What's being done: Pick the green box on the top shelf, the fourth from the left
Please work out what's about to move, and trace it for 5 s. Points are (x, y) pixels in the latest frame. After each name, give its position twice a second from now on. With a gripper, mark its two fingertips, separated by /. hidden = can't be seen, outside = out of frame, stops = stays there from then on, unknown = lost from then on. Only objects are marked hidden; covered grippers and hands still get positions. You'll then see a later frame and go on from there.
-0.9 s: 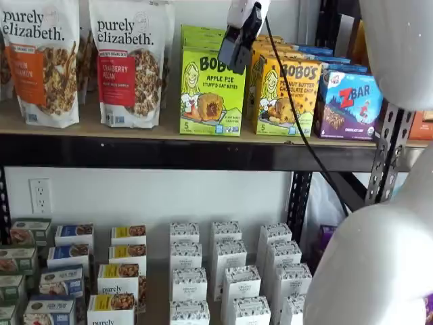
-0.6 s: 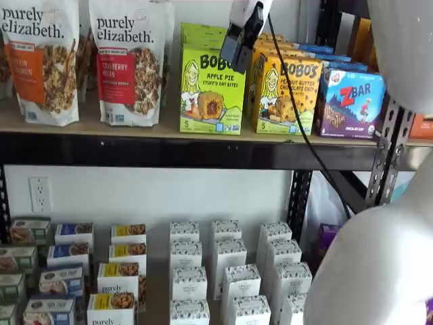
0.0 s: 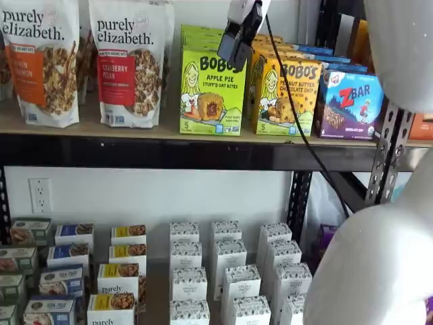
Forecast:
white gripper with black fingers: (235, 68)/(223, 58) (229, 56)/(217, 45) (227, 52)/(217, 38) (222, 55)/(215, 38) (221, 63)/(214, 43) (221, 71)/(214, 49) (221, 75)/(214, 51) (219, 77)/(214, 52) (218, 77)/(214, 56) (217, 76)/(214, 60) (216, 75)/(214, 62)

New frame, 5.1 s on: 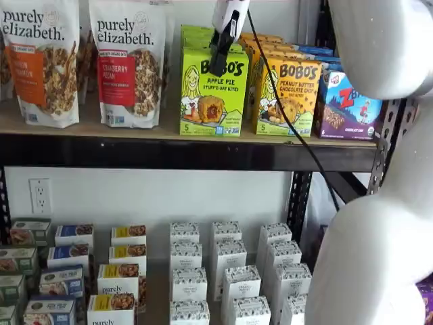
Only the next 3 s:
green Bobo's apple pie box: (213, 92) (212, 91) (213, 90) (215, 90) (219, 91) (223, 89) (229, 87)
white gripper with black fingers: (216, 75)/(214, 62) (214, 74)/(213, 62) (214, 74)/(213, 61) (217, 73)/(215, 61) (221, 73)/(219, 61) (225, 70)/(222, 59) (230, 68)/(227, 56)

